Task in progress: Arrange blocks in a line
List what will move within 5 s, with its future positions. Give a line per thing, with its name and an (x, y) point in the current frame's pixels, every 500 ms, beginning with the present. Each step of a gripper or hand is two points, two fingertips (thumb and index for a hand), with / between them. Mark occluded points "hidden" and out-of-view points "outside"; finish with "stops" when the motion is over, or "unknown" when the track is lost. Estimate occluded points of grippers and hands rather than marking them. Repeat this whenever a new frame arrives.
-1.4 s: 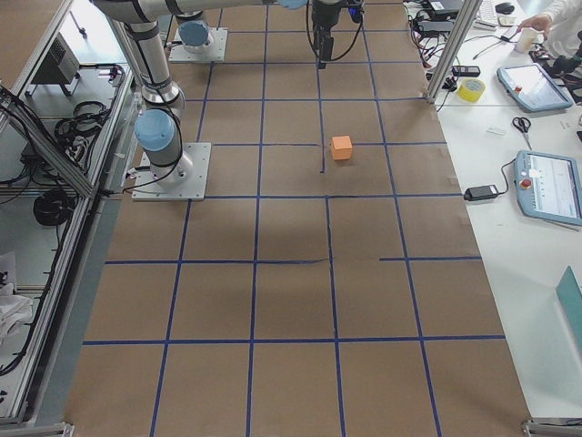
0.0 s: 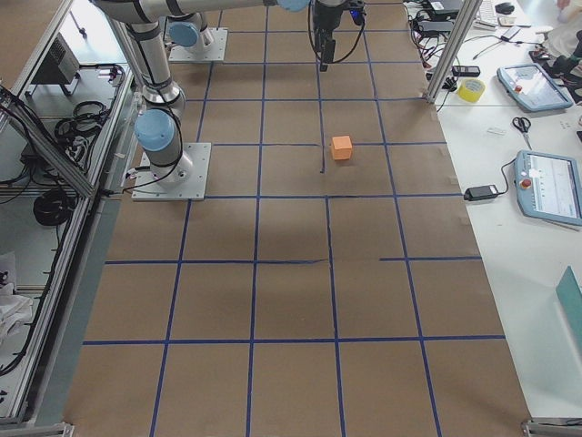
orange block: (341, 147) (341, 147) (341, 147) (341, 147) (341, 148) (342, 144) (347, 127) (345, 98) (339, 89) (332, 87) (331, 87)
robot's right gripper: (318, 53)/(323, 71) (328, 59)/(333, 77) (345, 96)/(350, 113) (344, 126)/(349, 143) (342, 134)/(349, 150) (346, 140)/(350, 151) (352, 122)/(354, 131) (353, 93)/(354, 101) (344, 84)/(343, 91) (337, 83)/(337, 90) (336, 83)/(337, 91)

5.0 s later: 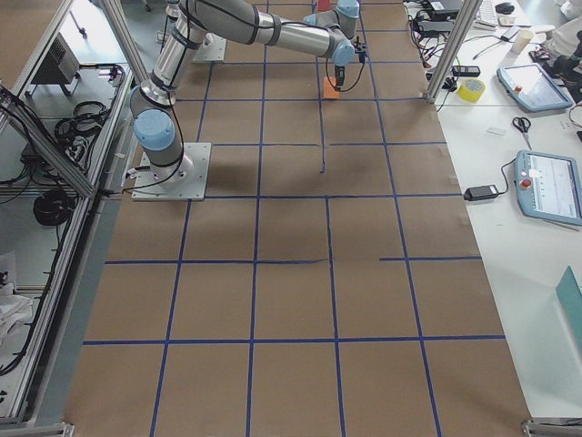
orange block: (331, 87) (332, 88) (332, 89) (333, 89) (333, 89) (333, 89) (333, 89) (333, 89) (336, 83) (343, 69) (348, 30)
robot's left gripper: outside outside outside outside (323, 6)/(328, 17) (324, 38)/(328, 51) (327, 61)/(330, 74) (329, 77)/(331, 91) (330, 81)/(332, 93) (338, 71)/(340, 79) (348, 27)/(352, 34)
robot's right gripper: (336, 83)/(337, 91) (339, 75)/(342, 89) (355, 69)/(357, 86) (346, 60)/(350, 78) (324, 51)/(327, 69) (321, 51)/(324, 70) stops

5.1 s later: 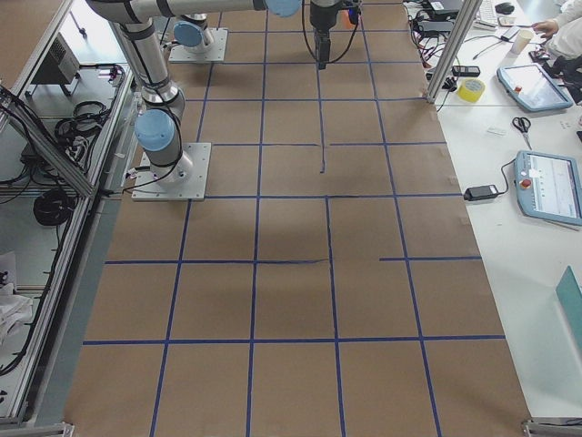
robot's left gripper: (348, 17)/(352, 23) outside outside outside outside outside/(338, 2) (337, 0)/(339, 5) outside/(338, 4) outside/(338, 4) (336, 1)/(338, 6) outside/(339, 2)

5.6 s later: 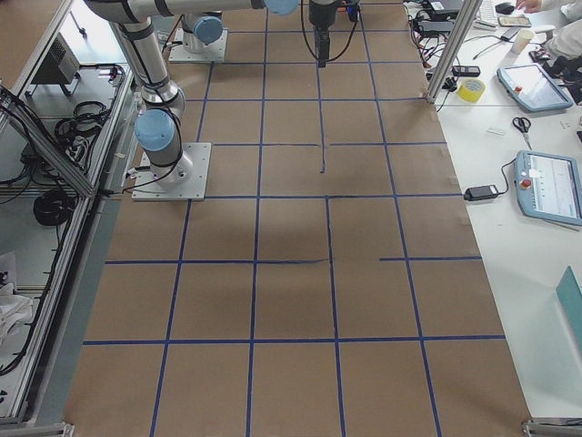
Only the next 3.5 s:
human hand: (524, 9)/(516, 8) (510, 9)/(503, 9) (501, 8)/(494, 10) (500, 8)/(493, 11) (501, 8)/(494, 10) (501, 8)/(495, 9) (502, 7)/(496, 8) outside

